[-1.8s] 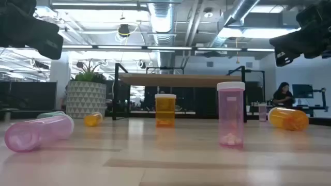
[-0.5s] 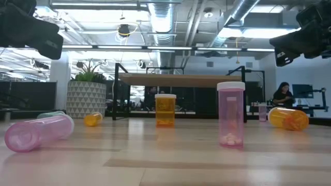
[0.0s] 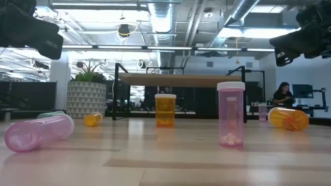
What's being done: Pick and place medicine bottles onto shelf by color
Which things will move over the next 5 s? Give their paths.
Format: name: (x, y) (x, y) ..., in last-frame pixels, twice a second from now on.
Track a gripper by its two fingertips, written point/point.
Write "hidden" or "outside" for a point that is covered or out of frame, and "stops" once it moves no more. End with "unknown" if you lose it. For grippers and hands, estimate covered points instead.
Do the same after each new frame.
robot's left gripper: (55, 29)/(55, 29) (55, 29)/(55, 29) (55, 29)/(55, 29) (56, 29)/(56, 29) (56, 29)/(56, 29) (68, 10)/(68, 10) (104, 26)/(101, 22) (158, 50)/(156, 45) (176, 72)/(174, 71) (171, 76)/(171, 75) (170, 84)/(169, 80)

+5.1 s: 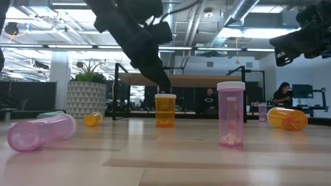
short orange pill bottle: (165, 111) (165, 111) (165, 111) (165, 111) (167, 105) (166, 77) (153, 62) (146, 61) (145, 68) (145, 71) (145, 71)
robot's left gripper: (170, 90)/(168, 87) (165, 99)/(162, 98) (164, 99)/(162, 98) (164, 99)/(162, 98) (165, 97)/(164, 95) (168, 59)/(167, 57) (156, 40)/(157, 38) (143, 58)/(145, 57) (142, 65)/(144, 63) (142, 66)/(145, 64) (138, 60)/(142, 58)

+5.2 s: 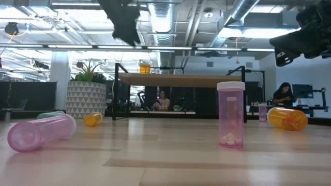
robot's left gripper: (135, 46)/(139, 43) (119, 23)/(119, 14) (107, 15)/(103, 3) (113, 10)/outside outside outside (126, 6)/outside (127, 13)/(125, 4) stops
robot's right gripper: (274, 44)/(272, 45) (274, 44)/(272, 45) (274, 44)/(272, 45) (274, 44)/(272, 45) (272, 35)/(270, 37) (260, 28)/(260, 30) (268, 50)/(271, 52) (263, 62)/(272, 64) (259, 83)/(268, 86) (257, 96)/(265, 99) (258, 99)/(267, 102)

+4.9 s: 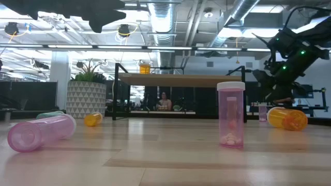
pale pink pill bottle: (263, 113) (263, 112) (263, 112) (261, 114) (257, 118) stops
robot's left gripper: (126, 15)/(125, 6) (126, 15)/(125, 6) (126, 15)/(125, 6) (126, 15)/(125, 6) (126, 15)/(125, 6) (127, 14)/(125, 5) (126, 11)/(123, 0) (141, 16)/(137, 5) (142, 5)/outside outside outside
robot's right gripper: (257, 99)/(266, 101) (259, 103)/(268, 104) (260, 103)/(267, 104) (260, 103)/(265, 104) (256, 96)/(261, 97) (253, 98)/(258, 101) (245, 81)/(249, 86) (253, 59)/(255, 64) (256, 30)/(252, 38) (257, 6)/(248, 18) (257, 18)/(231, 43)

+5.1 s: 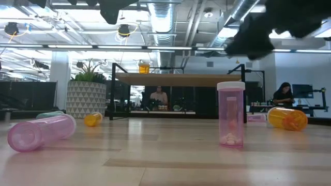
pink bottle with white pills: (231, 115) (230, 114) (228, 114) (221, 106) (192, 60) (176, 44) (170, 53) (168, 64) (167, 71) stops
robot's left gripper: outside outside outside outside outside (127, 0)/outside (126, 8)/outside (118, 12)/(115, 3) (116, 10)/(112, 1) stops
robot's right gripper: (257, 30)/(230, 55) (256, 77)/(227, 95) (245, 83)/(224, 97) (232, 87)/(222, 94) (190, 20)/(188, 28) (177, 32)/(178, 36) (165, 51)/(167, 54) (162, 62)/(164, 65) (166, 66)/(168, 68) stops

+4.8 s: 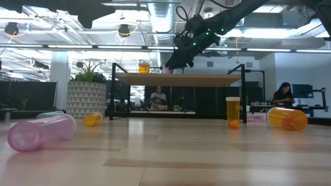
large orange pill bottle: (288, 119) (288, 119) (288, 119) (288, 119) (288, 119) (284, 119) (279, 105) (245, 60) (214, 27) (199, 13) (190, 17)
robot's left gripper: (116, 10)/(112, 0) (116, 10)/(112, 0) (116, 10)/(112, 0) (116, 5)/outside (119, 10)/outside (119, 11)/(115, 1) (119, 10)/outside outside (173, 10)/outside (187, 14)/outside (183, 22)/(180, 6)
robot's right gripper: (165, 65)/(168, 68) (170, 62)/(174, 66) (202, 41)/(204, 49) (252, 66)/(259, 73) (280, 97)/(294, 100) (284, 120)/(300, 122) (293, 122)/(304, 123) (245, 62)/(249, 70) (208, 26)/(209, 34) (198, 19)/(199, 27) (179, 25)/(182, 32)

